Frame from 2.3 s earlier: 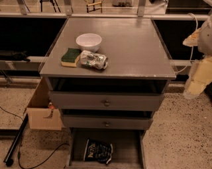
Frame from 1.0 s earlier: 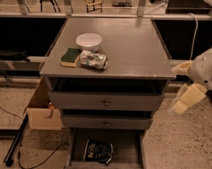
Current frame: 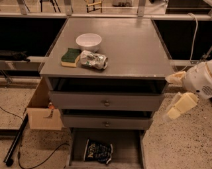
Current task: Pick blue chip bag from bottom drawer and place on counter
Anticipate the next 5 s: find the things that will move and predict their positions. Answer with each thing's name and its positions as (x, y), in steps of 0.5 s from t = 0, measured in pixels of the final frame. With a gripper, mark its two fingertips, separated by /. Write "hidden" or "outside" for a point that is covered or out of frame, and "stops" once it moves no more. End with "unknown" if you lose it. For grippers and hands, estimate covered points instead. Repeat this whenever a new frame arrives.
robot gripper with yellow fingers: (166, 79)/(165, 120) (161, 89)/(155, 124) (155, 98)/(145, 128) (151, 104)/(140, 132) (146, 111)/(135, 136) (142, 118)/(129, 140) (137, 128)/(125, 147) (133, 133)/(120, 149) (128, 137)/(115, 152) (126, 134)/(112, 152) (127, 131)/(112, 151)

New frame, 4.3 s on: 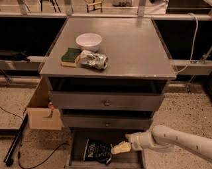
robot gripper with yellow fingers: (126, 135)/(112, 152) (127, 132)/(112, 151) (126, 132)/(111, 152) (124, 134)/(110, 154) (123, 135)/(109, 155) (121, 139)/(108, 157) (120, 143)/(107, 158) (116, 143)/(103, 159) (111, 143)/(98, 160) (110, 144)/(98, 160) (109, 146)/(98, 159)

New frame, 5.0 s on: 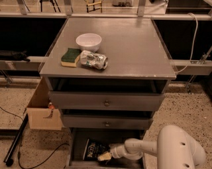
blue chip bag: (97, 151) (95, 151) (93, 151) (94, 150) (96, 148) (101, 145) (105, 144) (109, 144) (116, 145) (121, 144) (126, 143)
robot gripper with yellow fingers: (109, 146)/(98, 159) (106, 149)/(100, 156) (103, 152)/(101, 153) (103, 151)/(101, 153) (104, 149)/(103, 151) (109, 146)/(108, 148) (113, 145)/(112, 147) (117, 146)/(116, 148) (124, 148)/(123, 150) (129, 147)/(128, 149) (134, 147)/(133, 149)

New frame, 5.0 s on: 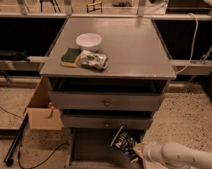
blue chip bag: (126, 143) (135, 138) (136, 134) (133, 129) (131, 125) (130, 117) (130, 113) (128, 106) (128, 90) (130, 68) (138, 47)
robot gripper with yellow fingers: (134, 147)/(133, 149) (144, 143)/(143, 145) (146, 139)/(146, 141) (145, 134)/(145, 137) (144, 130)/(143, 133) (147, 123)/(146, 125) (148, 119)/(147, 121) (146, 111)/(146, 113) (144, 91)/(144, 94) (145, 68)/(145, 71) (154, 45)/(153, 48)

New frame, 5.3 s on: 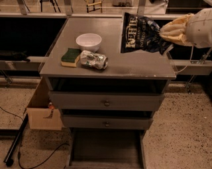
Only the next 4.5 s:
blue chip bag: (143, 34) (142, 35) (138, 36) (135, 39) (137, 44) (137, 49) (134, 52) (134, 52) (134, 53) (135, 58)
robot gripper with yellow fingers: (160, 31)/(159, 34) (159, 32)/(158, 35) (155, 34)/(154, 36) (151, 36)/(151, 39) (152, 42)/(151, 44) (151, 46)/(151, 49) (149, 50)/(149, 53) (149, 50)/(149, 53) (149, 50)/(149, 53) (157, 36)/(148, 68)

